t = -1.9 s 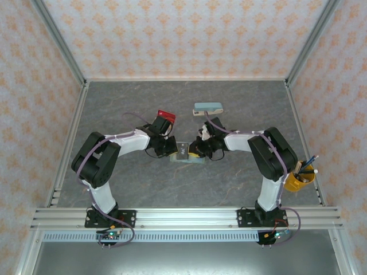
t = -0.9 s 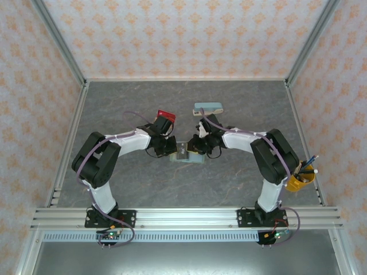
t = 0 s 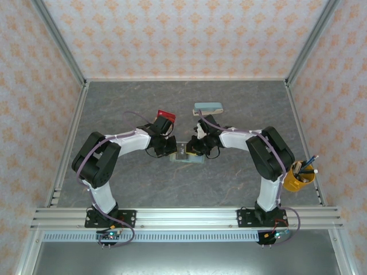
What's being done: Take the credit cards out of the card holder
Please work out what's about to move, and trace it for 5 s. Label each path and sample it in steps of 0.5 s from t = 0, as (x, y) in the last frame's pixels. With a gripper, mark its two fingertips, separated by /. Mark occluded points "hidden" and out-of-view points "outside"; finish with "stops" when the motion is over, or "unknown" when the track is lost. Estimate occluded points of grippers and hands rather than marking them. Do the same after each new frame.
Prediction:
black VIP card: (182, 151) (182, 151) (186, 151) (192, 151) (192, 148) (187, 144) (183, 142) (179, 139) (157, 125) (163, 129) (162, 130)
robot's left gripper: (175, 152)/(175, 152) (175, 152)/(175, 152) (174, 152)/(175, 152) (172, 150)/(174, 149) (173, 147)/(182, 142) (180, 145)/(189, 135) (185, 138)/(187, 134) (178, 136)/(178, 136) (153, 128)/(153, 128) (156, 126)/(156, 126) (156, 125)/(156, 125)
robot's right gripper: (186, 152)/(188, 153) (187, 152)/(187, 152) (192, 152)/(192, 152) (197, 151)/(197, 151) (197, 149)/(197, 149) (192, 142)/(192, 142) (192, 139)/(192, 139) (195, 138)/(203, 143) (205, 135)/(220, 139) (208, 138)/(224, 143) (207, 137)/(224, 142)

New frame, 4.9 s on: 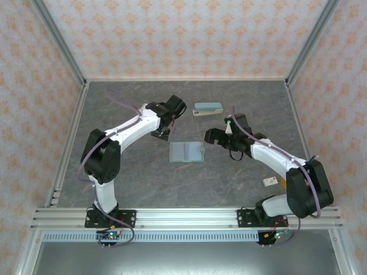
robot's left gripper: (157, 125)/(157, 124) (155, 126)/(155, 125) (156, 129)/(156, 129) (158, 129)/(160, 125) (135, 134)/(148, 124) (115, 154)/(133, 141) (124, 155)/(142, 145) (139, 154)/(154, 145) (157, 154)/(166, 148) (169, 150)/(174, 147) (171, 151)/(176, 148)
robot's right gripper: (207, 137)/(224, 142) (207, 137)/(224, 142) (207, 137)/(223, 142) (207, 138)/(223, 143) (198, 144)/(214, 145) (176, 147)/(193, 145) (177, 152)/(194, 150) (182, 153)/(194, 151) (187, 151)/(194, 151) stops

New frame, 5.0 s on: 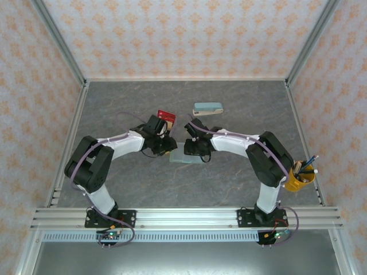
robot's left gripper: (171, 151)/(176, 148) (172, 152)/(176, 150) (172, 153)/(176, 151) (174, 154)/(178, 152) (176, 153)/(181, 151) (175, 153)/(182, 151) (178, 154)/(183, 153) (183, 150)/(186, 149) (188, 149)/(191, 148) (193, 151)/(197, 149) (194, 150)/(202, 147)
robot's right gripper: (188, 151)/(194, 152) (190, 148)/(197, 149) (191, 148)/(197, 149) (191, 152)/(197, 153) (191, 152)/(197, 153) (191, 151)/(197, 152) (192, 151)/(197, 152) (193, 151)/(197, 152) (199, 145)/(205, 146) (205, 141)/(211, 143) (207, 140)/(214, 142)

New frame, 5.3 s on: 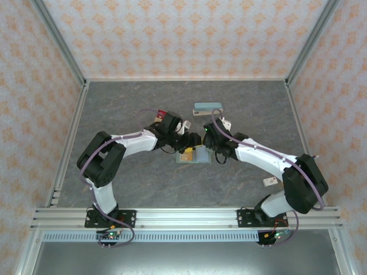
black VIP card: hidden (200, 152) (200, 152) (200, 152) (200, 152) (200, 152) (196, 151) (190, 147) (180, 136) (178, 128) (177, 124)
robot's left gripper: (195, 149)/(203, 145) (199, 147)/(202, 146) (190, 145)/(194, 143) (190, 149)/(194, 147) (192, 149)/(195, 148) (193, 150)/(195, 148) (193, 148)/(193, 148) (184, 144)/(184, 144) (175, 132)/(175, 131) (171, 125)/(171, 125) (169, 122)/(169, 122)
robot's right gripper: (208, 139)/(215, 141) (209, 139)/(214, 141) (200, 145)/(203, 146) (201, 150)/(204, 150) (201, 150)/(204, 150) (201, 149)/(204, 150) (203, 149)/(206, 150) (203, 149)/(207, 150) (184, 128)/(194, 136) (178, 122)/(182, 129) (179, 124)/(179, 125)

